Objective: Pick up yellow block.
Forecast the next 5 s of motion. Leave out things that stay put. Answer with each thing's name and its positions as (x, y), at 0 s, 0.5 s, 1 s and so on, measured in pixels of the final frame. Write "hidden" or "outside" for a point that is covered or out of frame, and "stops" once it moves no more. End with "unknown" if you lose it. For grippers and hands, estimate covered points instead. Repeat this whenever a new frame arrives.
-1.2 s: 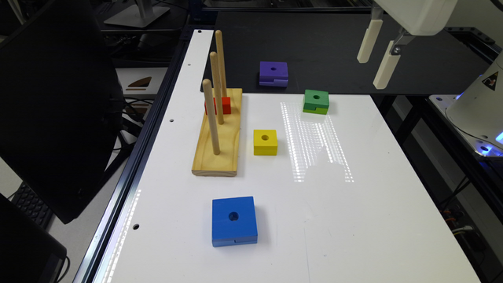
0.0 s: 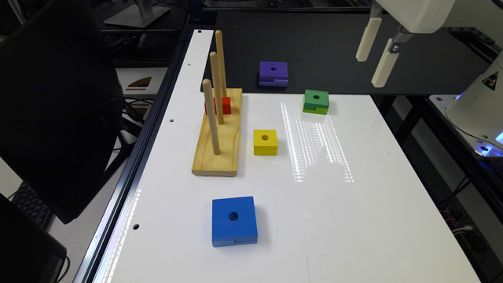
gripper: (366, 64) (362, 60) (343, 63) (322, 70) (315, 70) (298, 74) (291, 78) (281, 81) (276, 101) (271, 99) (265, 102)

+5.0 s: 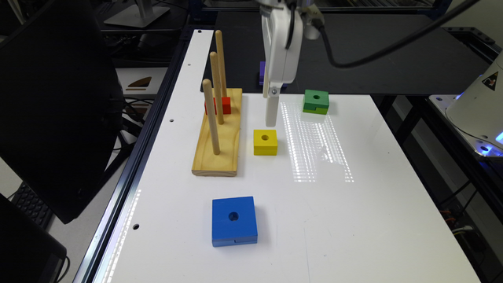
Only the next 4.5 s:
yellow block: (266, 142) (266, 142) (266, 142) (266, 142) (266, 142) (266, 141) (265, 137) (265, 133) (266, 123) (266, 111)
gripper: (265, 102) (262, 120) (261, 123) (260, 130) (259, 140) (258, 141) (258, 143) (258, 143) (258, 128) (261, 106)

